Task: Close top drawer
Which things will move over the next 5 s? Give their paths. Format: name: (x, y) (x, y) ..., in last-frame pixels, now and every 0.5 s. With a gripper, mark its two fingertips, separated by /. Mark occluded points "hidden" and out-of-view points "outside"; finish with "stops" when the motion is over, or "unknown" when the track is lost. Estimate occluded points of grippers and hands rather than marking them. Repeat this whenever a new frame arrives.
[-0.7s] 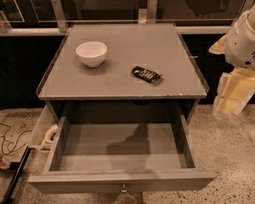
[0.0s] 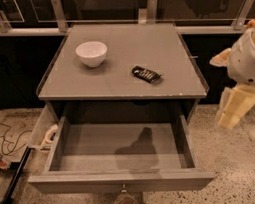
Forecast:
robot gripper with yellow fingers: (210, 63)/(221, 128) (208, 95)/(216, 145) (206, 127)/(210, 162) (203, 151)/(204, 167) (198, 162)/(199, 170) (194, 167)/(194, 173) (189, 175)/(190, 180) (186, 183)/(186, 189) (182, 192)/(182, 198) stops

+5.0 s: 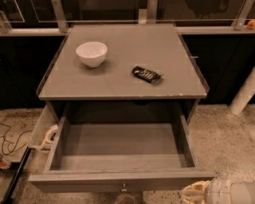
gray wooden drawer: (123, 146) (123, 142) (123, 138) (123, 134) (123, 132) (123, 131) (123, 126) (124, 121) (124, 120) (124, 119) (124, 115)
robot gripper with yellow fingers: (181, 192)/(182, 198) (184, 180)/(186, 200) (187, 169)/(190, 202) (187, 161)/(189, 199) (180, 161)/(181, 184) (173, 160)/(173, 169) (171, 155)/(171, 158) (172, 149)/(171, 152) (173, 148)/(173, 152) (173, 146)/(172, 158) (174, 138)/(171, 173)

